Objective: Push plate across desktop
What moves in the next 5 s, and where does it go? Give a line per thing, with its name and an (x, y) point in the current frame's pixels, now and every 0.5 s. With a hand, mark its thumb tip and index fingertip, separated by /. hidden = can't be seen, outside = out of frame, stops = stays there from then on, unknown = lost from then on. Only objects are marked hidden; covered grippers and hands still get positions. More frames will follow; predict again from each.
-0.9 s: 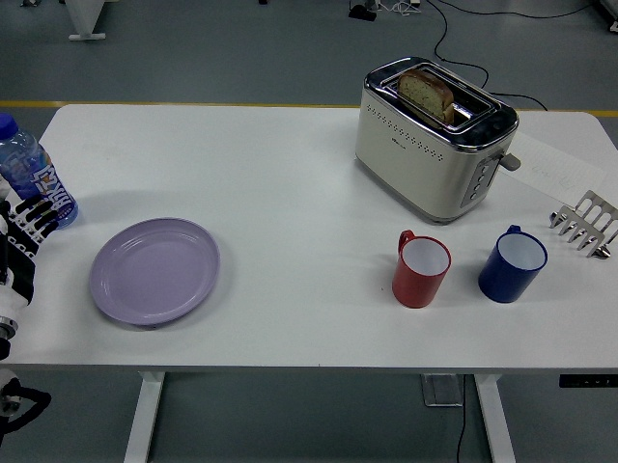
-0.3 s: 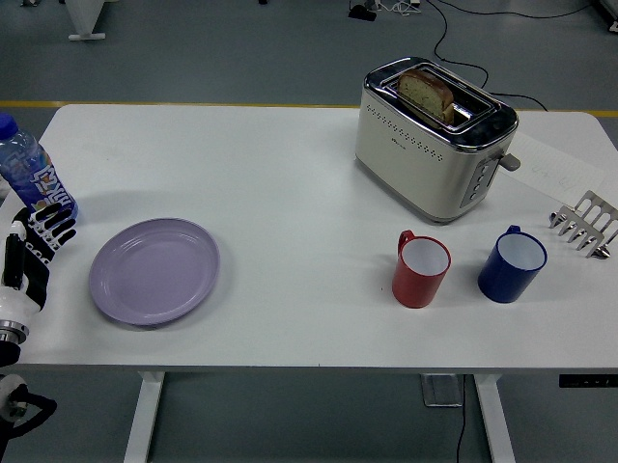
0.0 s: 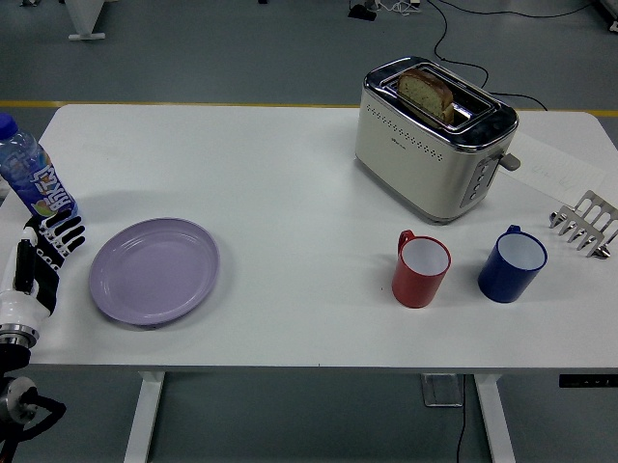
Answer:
purple plate: (154, 272) (154, 272) (165, 273) (186, 279) (207, 286) (228, 293) (242, 300) (248, 302) stops
black and white robot hand: (36, 219)/(69, 213) (53, 231)/(84, 228) (74, 229)/(104, 225) (99, 228)/(129, 223) (124, 228)/(154, 223) (148, 228)/(178, 225) (165, 232)/(196, 230) (167, 223)/(198, 220) (123, 195)/(154, 191) (65, 178)/(99, 176) (36, 171)/(72, 172)

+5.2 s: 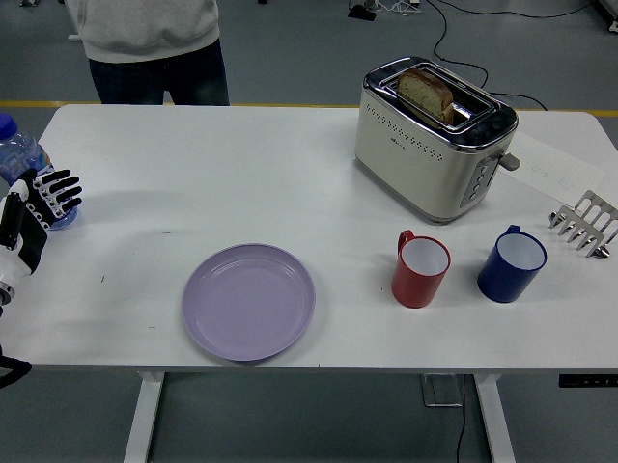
black and white robot hand: (32, 172)/(69, 173) (35, 178)/(71, 178) (30, 174)/(65, 174) (17, 165)/(53, 164) (13, 154)/(50, 152) (11, 144)/(48, 142) (7, 145)/(45, 141) (10, 151)/(48, 150) (24, 160)/(61, 160) (23, 162)/(59, 163) (18, 161)/(55, 161)

